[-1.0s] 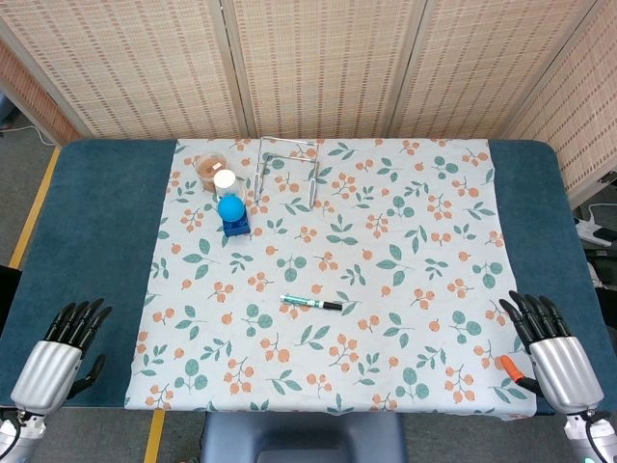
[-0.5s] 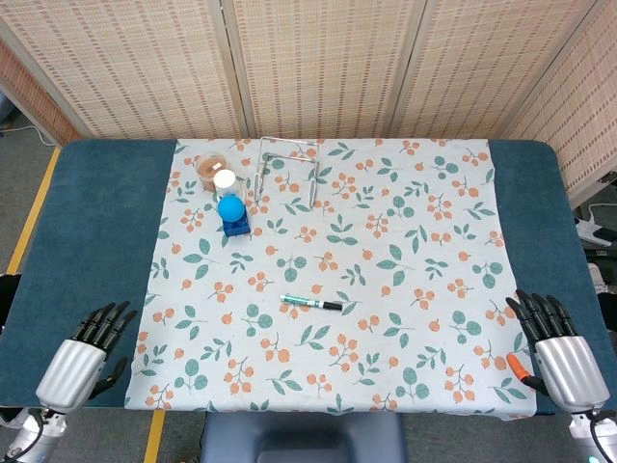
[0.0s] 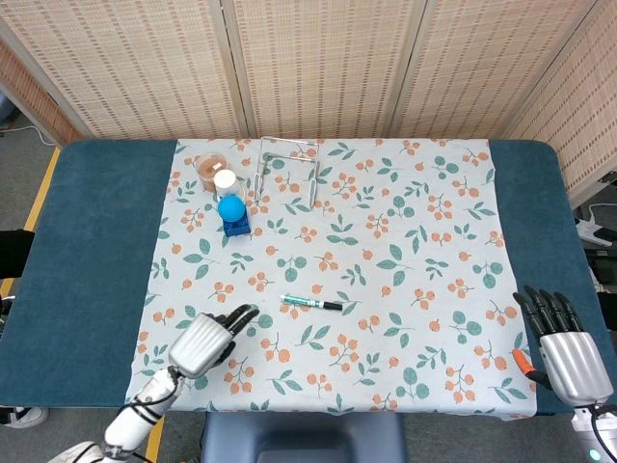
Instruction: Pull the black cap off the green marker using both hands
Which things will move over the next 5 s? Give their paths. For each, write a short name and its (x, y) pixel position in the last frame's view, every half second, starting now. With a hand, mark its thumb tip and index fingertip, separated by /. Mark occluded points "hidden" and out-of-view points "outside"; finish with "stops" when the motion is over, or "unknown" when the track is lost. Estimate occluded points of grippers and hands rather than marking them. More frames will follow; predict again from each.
green marker body: (306, 302) (306, 302) (306, 302) (307, 304) (306, 307) (309, 311) (296, 307) (290, 307) (295, 313) (297, 318) (298, 319)
black marker cap: (333, 306) (333, 306) (333, 306) (334, 309) (333, 313) (335, 317) (323, 311) (317, 310) (322, 318) (324, 323) (325, 325)
left robot hand: (233, 344)/(257, 312) (284, 319)/(307, 299) (299, 312)/(312, 298) (301, 310)/(311, 296) (300, 312)/(309, 298) (302, 316)/(311, 302) (290, 312)/(298, 298) (283, 312)/(290, 298) (288, 318)/(294, 305) (290, 321)/(297, 308) (291, 323)/(298, 309)
right robot hand: (515, 351)/(515, 294) (513, 350)/(511, 294) (515, 348)/(514, 291) (515, 348)/(513, 292) (513, 348)/(512, 292) (475, 344)/(472, 290) (392, 339)/(383, 299) (341, 330)/(334, 307) (326, 327)/(322, 309) (324, 328)/(321, 313) (322, 330)/(322, 317)

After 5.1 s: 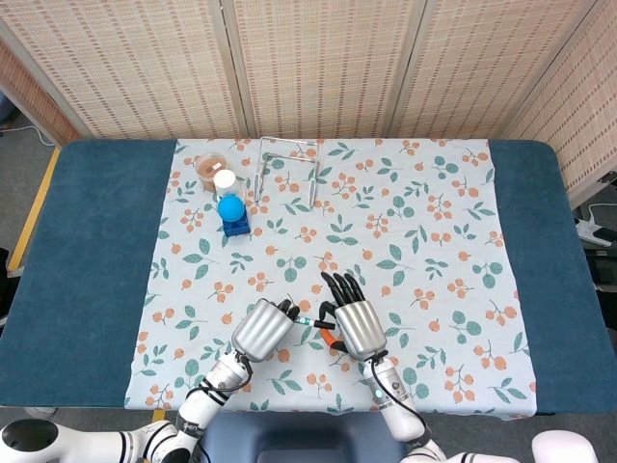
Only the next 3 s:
green marker body: (298, 319) (298, 317) (296, 313) (283, 311) (268, 310) (266, 304) (266, 304)
black marker cap: (325, 325) (325, 324) (331, 321) (342, 321) (340, 315) (331, 303) (331, 303)
left robot hand: (291, 323)/(298, 310) (290, 321)/(297, 307) (288, 316)/(294, 302) (277, 315)/(283, 301) (263, 317)/(272, 300) (249, 320)/(265, 293) (230, 325)/(249, 289)
right robot hand: (322, 330)/(322, 318) (322, 329)/(322, 318) (329, 326)/(329, 315) (340, 326)/(339, 315) (343, 326)/(337, 305) (372, 325)/(359, 286) (416, 329)/(404, 285)

